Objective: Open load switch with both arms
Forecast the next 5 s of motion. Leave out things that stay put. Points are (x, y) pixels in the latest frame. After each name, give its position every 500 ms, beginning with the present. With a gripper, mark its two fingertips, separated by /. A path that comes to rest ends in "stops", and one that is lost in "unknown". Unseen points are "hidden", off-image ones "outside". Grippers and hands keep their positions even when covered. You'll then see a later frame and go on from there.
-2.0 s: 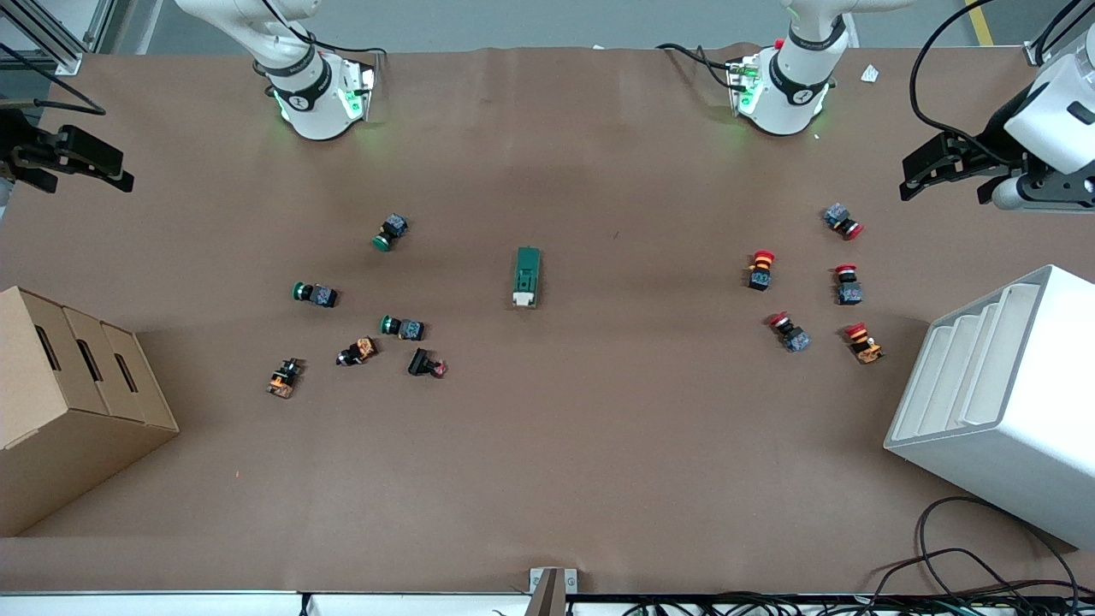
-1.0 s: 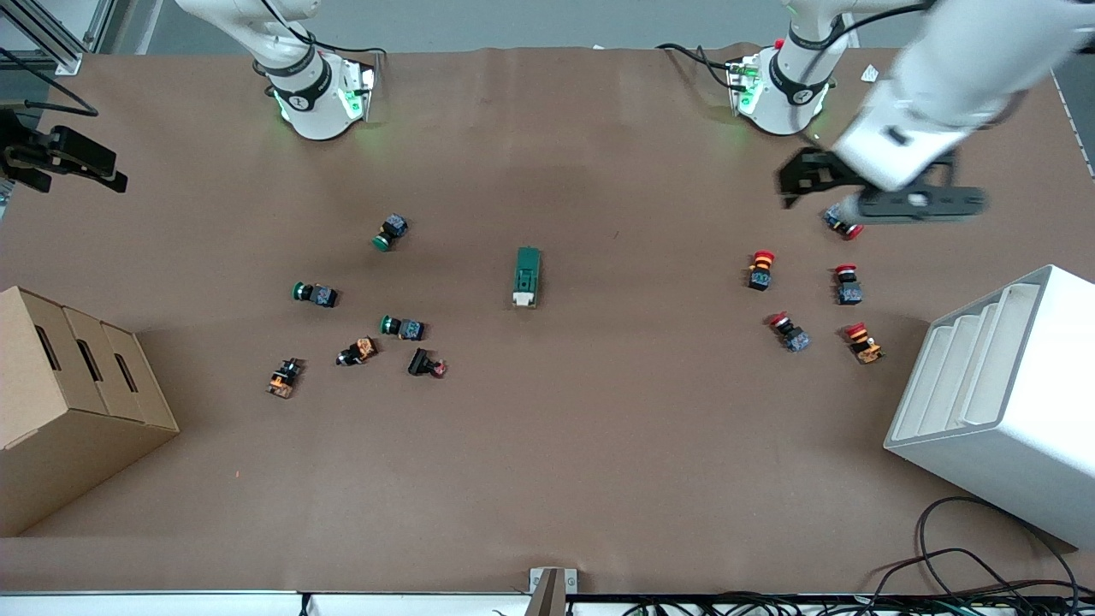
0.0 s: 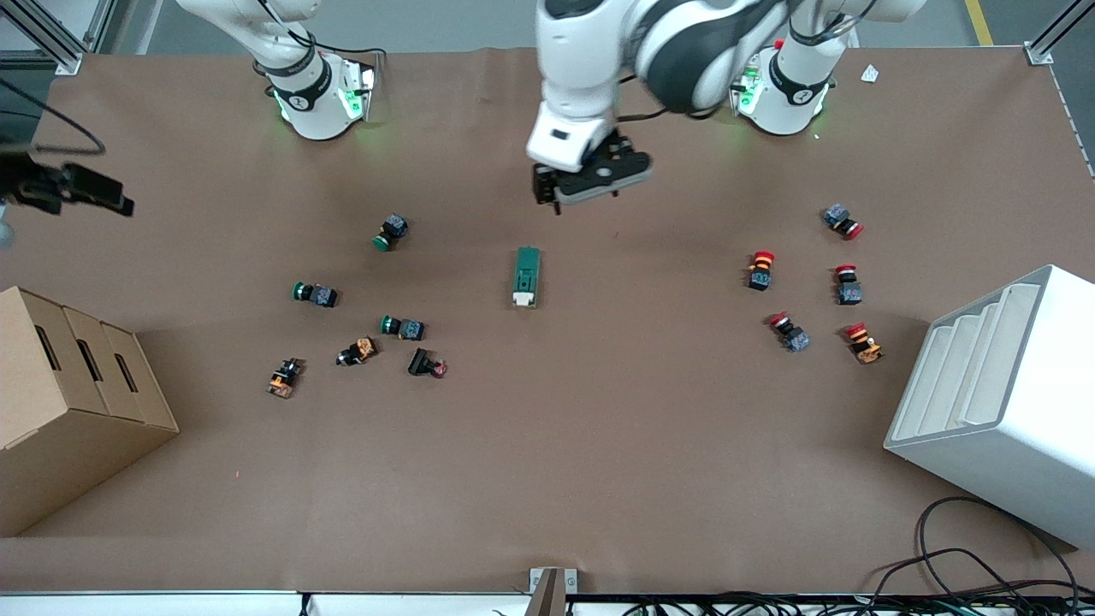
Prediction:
robot's left gripper: (557, 210)/(609, 193) (522, 227)/(567, 210) (504, 238)/(546, 227) (502, 245)/(544, 240) (507, 249)/(547, 250) (510, 259)/(551, 262) stops
robot's right gripper: (67, 212)/(133, 213) (97, 296)/(158, 298) (139, 296)/(192, 308) (272, 291)/(319, 318) (397, 266)/(432, 305) (465, 266)/(484, 310) (501, 269)/(512, 314) (508, 267)/(518, 310) (512, 263)/(522, 306) (511, 256)/(521, 299) (509, 240)/(520, 283)

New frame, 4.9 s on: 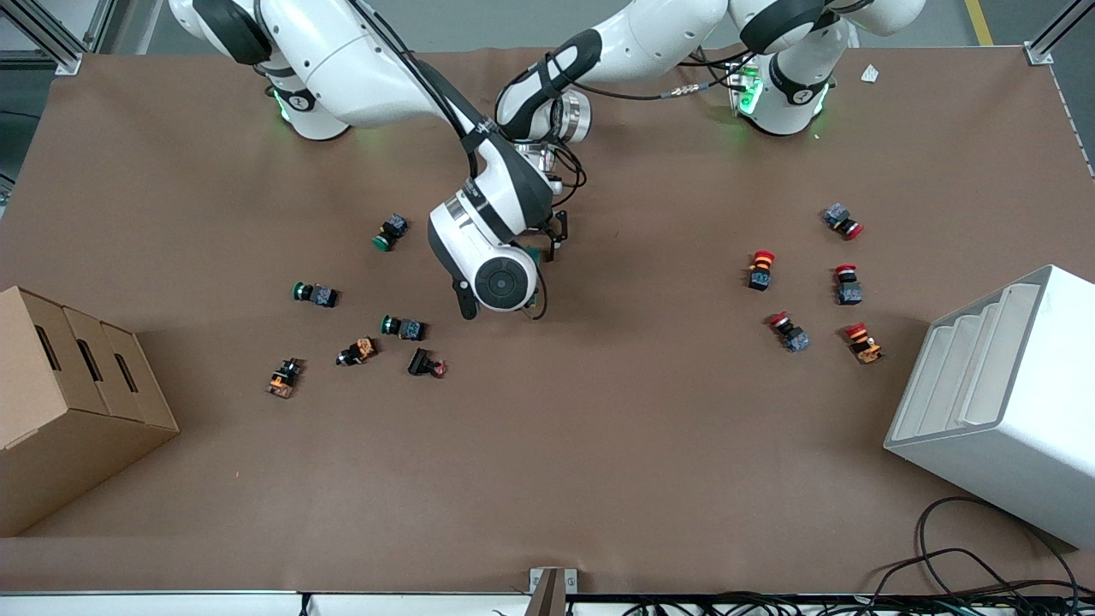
robot's left gripper: (510, 258)/(550, 261) (510, 258)/(550, 261) (510, 258)/(550, 261) (510, 258)/(550, 261) (510, 258)/(550, 261) (510, 258)/(550, 261) (511, 258)/(552, 257) (496, 250)/(540, 243) (526, 259)/(581, 251) (644, 268)/(710, 256) (818, 287)/(887, 269)
robot's right gripper: (510, 242)/(521, 286) (509, 232)/(522, 275) (510, 222)/(524, 264) (513, 214)/(527, 255) (511, 218)/(525, 258) (447, 248)/(475, 287) (324, 300)/(374, 323) (185, 320)/(243, 328) (113, 305)/(175, 308) (99, 292)/(164, 294) (117, 286)/(183, 286)

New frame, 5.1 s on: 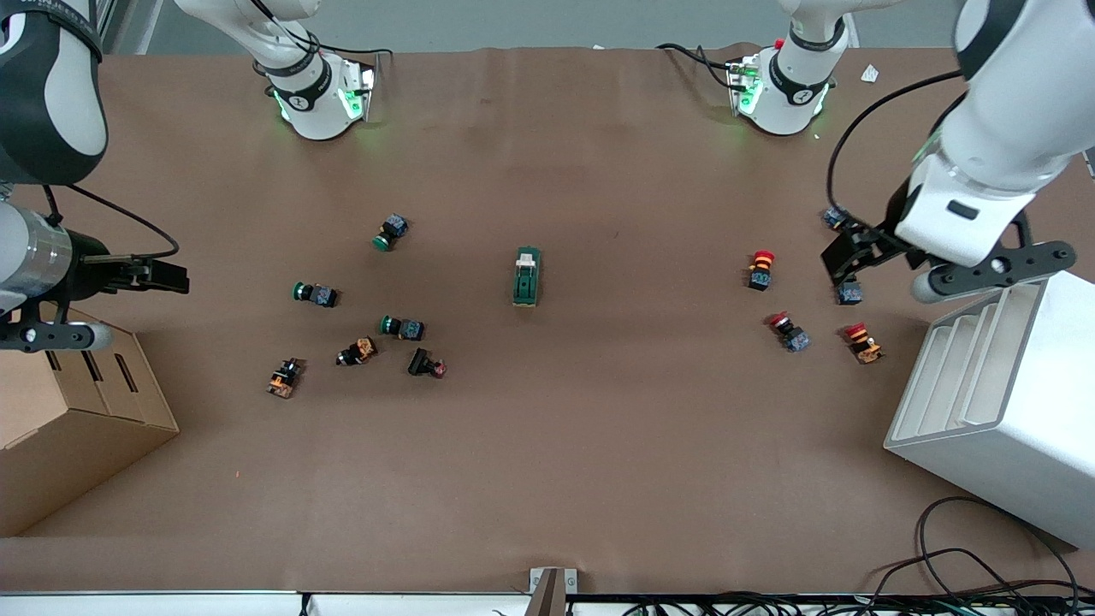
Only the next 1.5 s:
robot's left gripper: (838, 278)/(909, 262) (878, 244)/(953, 233) (940, 210)/(1016, 204) (928, 187)/(1003, 182)
robot's right gripper: (119, 287)/(186, 286) (117, 280)/(184, 279) (94, 220)/(165, 220) (67, 205)/(137, 205)

